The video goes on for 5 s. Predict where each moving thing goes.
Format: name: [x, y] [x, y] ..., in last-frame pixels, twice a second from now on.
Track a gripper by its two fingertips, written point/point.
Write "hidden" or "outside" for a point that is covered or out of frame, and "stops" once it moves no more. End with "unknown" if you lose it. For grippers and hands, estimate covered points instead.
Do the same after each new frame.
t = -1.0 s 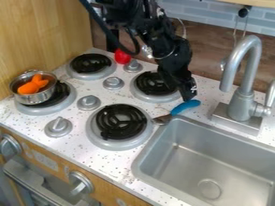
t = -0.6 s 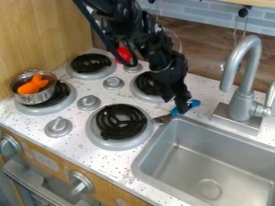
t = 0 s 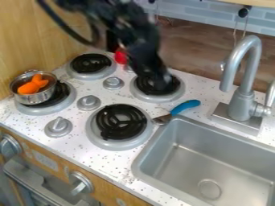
orange toy fish: [33, 86] [33, 86] [33, 86] [33, 86] [33, 86] [32, 86] [31, 86] [31, 81] [40, 62] [72, 64] [101, 78]
black robot gripper: [144, 80]/[161, 90] [79, 61]/[100, 69] [32, 61]/[55, 68] [18, 69]/[42, 76] [22, 77]/[44, 83] [17, 84]/[39, 89] [22, 85]/[40, 91] [27, 78]/[36, 86] [37, 60]/[46, 69] [70, 62]/[79, 71] [99, 76]/[106, 84]

